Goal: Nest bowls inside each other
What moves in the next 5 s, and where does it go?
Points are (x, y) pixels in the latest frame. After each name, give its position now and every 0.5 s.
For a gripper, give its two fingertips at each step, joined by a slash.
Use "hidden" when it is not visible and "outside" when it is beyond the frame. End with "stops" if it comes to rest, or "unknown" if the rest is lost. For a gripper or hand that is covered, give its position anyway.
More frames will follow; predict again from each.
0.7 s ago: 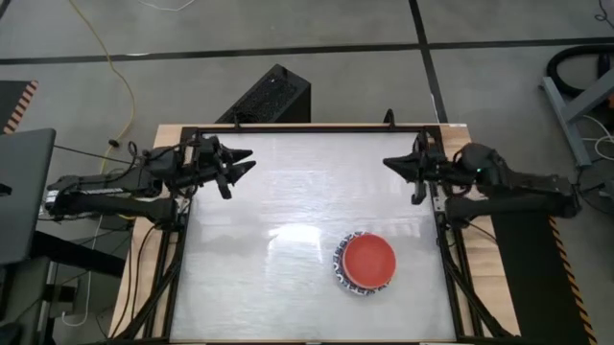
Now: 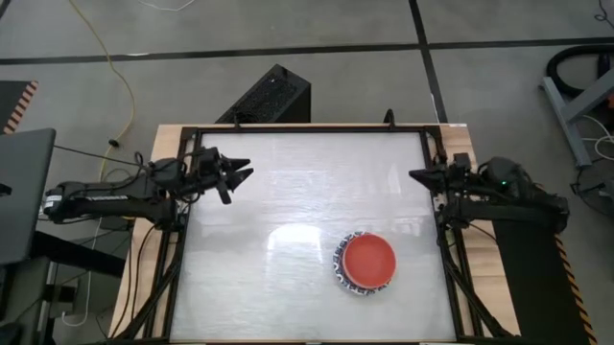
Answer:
robot's left gripper: (251, 160)/(253, 168) (251, 167)/(254, 174) (251, 171)/(255, 180) (229, 170)/(234, 177) (225, 176)/(228, 183) (241, 191)/(241, 198) (241, 190)/(241, 197) (239, 190)/(239, 198) (242, 203)/(241, 212) stops
robot's right gripper: (407, 171)/(407, 170) (396, 187)/(396, 186) (394, 192)/(394, 192) (394, 193)/(394, 192) (394, 193)/(394, 192) (392, 195)/(392, 195) (384, 203)/(384, 203) (386, 217)/(385, 217) (384, 215)/(384, 214) stops

